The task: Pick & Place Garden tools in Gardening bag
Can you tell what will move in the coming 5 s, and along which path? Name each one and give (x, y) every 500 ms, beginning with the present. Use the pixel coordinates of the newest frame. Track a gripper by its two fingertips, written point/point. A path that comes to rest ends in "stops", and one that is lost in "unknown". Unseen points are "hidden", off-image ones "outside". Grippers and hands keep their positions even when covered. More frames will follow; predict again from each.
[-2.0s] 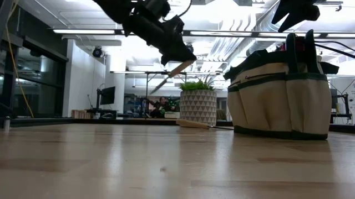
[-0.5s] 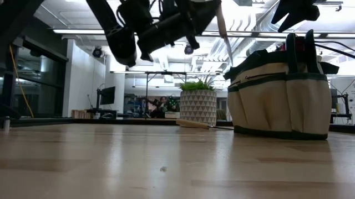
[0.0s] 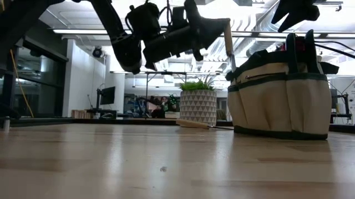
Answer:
narrow wooden-handled trowel: (230, 51) (230, 61) (229, 71) (229, 76) (229, 75) (230, 75) (230, 75) (230, 75) (231, 75) stops
robot's left gripper: (228, 22)/(228, 19) (229, 32)/(230, 29) (230, 35)/(231, 33) (230, 35)/(232, 29) (228, 16)/(228, 12) (218, 23)/(218, 23) (206, 45)/(206, 45) (213, 54)/(213, 54) (214, 82)/(214, 82) (227, 72)/(227, 72) (220, 91)/(220, 91)

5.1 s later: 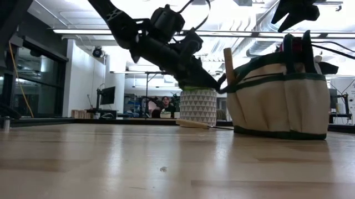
robot's left gripper: (217, 87)/(217, 87) (210, 67)/(210, 67) (187, 95)/(186, 95) (177, 111)/(176, 113) (179, 119)/(178, 121) (179, 119)/(179, 121) (178, 119)/(178, 121) (179, 119)/(178, 121) (179, 119)/(178, 121) (183, 115)/(182, 116) (181, 118)/(180, 119)

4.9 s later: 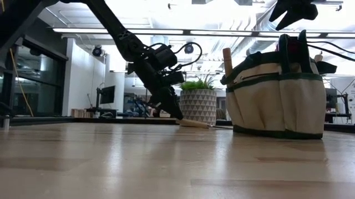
robot's left gripper: (181, 118)/(180, 119) (181, 118)/(180, 119) (178, 119)/(178, 120) (177, 121)/(176, 122) (178, 121)/(177, 122) (179, 120)/(179, 121) (178, 121)/(178, 121) (161, 119)/(161, 119) (156, 97)/(156, 97) (157, 83)/(157, 83) (155, 84)/(155, 84)
robot's right gripper: (270, 23)/(276, 31) (270, 23)/(276, 31) (270, 23)/(276, 31) (270, 23)/(276, 31) (270, 23)/(276, 31) (270, 23)/(276, 31) (270, 23)/(276, 31) (270, 23)/(276, 31) (270, 23)/(276, 31) (257, 12)/(262, 21) (221, 21)/(226, 28)

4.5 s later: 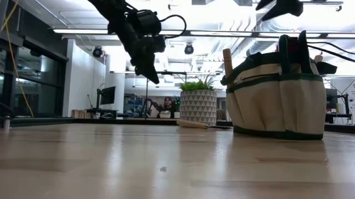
narrow wooden-handled trowel: (230, 79) (230, 79) (230, 79) (230, 79) (230, 79) (229, 80) (225, 83) (221, 86) (221, 85) (223, 83) (225, 80)
robot's left gripper: (157, 83)/(157, 83) (155, 84)/(155, 84) (152, 86)/(152, 86) (151, 86)/(151, 86) (148, 86)/(148, 86) stops
robot's right gripper: (257, 12)/(262, 21) (221, 21)/(226, 28) (204, 65)/(214, 70) (221, 82)/(234, 87) (228, 98)/(242, 101) (225, 105)/(234, 108) (220, 117)/(222, 118) (216, 124)/(217, 123) (217, 124)/(219, 124) (213, 111)/(216, 113) (205, 104)/(215, 109)

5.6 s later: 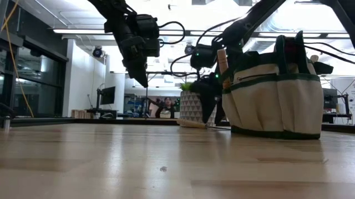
wide wooden-handled trowel: (204, 125) (204, 125) (203, 125) (203, 125) (200, 123) (195, 90) (193, 63) (194, 39) (195, 20) stops
robot's left gripper: (145, 86)/(145, 86) (145, 86)/(145, 86) (145, 86)/(145, 86) (145, 86)/(145, 86) (145, 85)/(145, 85) (147, 75)/(147, 75) (159, 30)/(159, 30) (171, 7)/outside (176, 7)/outside (178, 4)/outside (182, 4)/outside
robot's right gripper: (205, 121)/(216, 123) (204, 122)/(209, 121) (203, 128)/(207, 128) (206, 128)/(207, 128) (203, 125)/(204, 125) (197, 99)/(197, 100) (197, 52)/(197, 53) (200, 29)/(200, 30) (196, 21)/(196, 22) stops

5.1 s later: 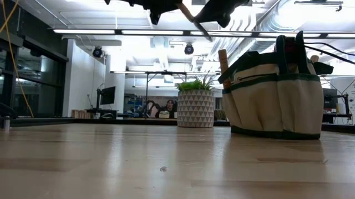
narrow wooden-handled trowel: (226, 80) (226, 80) (226, 80) (228, 80) (227, 81) (229, 81) (230, 81) (231, 81) (229, 84) (225, 85) (221, 87)
wide wooden-handled trowel: (193, 19) (193, 19) (194, 24) (207, 27) (225, 44) (231, 50) (237, 56) (242, 63) (244, 72) (237, 74) (230, 75)
canvas gardening bag: (274, 91) (274, 91) (274, 91) (274, 91) (274, 91) (275, 91) (276, 91) (276, 91) (272, 93) (264, 94) (256, 95)
robot's left gripper: (182, 4)/outside (181, 3)/outside (183, 5)/(183, 1) (201, 7)/(202, 2) (210, 19)/(211, 15) (216, 34)/(218, 30) (219, 46)/(221, 41) (229, 44)/(232, 39) (229, 56)/(232, 53) (225, 58)/(230, 55) (222, 58)/(226, 55)
robot's right gripper: (195, 19)/(195, 20) (202, 25)/(202, 26) (234, 35)/(234, 36) (247, 45)/(247, 45) (255, 51)/(255, 51) (253, 48)/(253, 48) (264, 32)/(264, 33) (269, 32)/(270, 33) stops

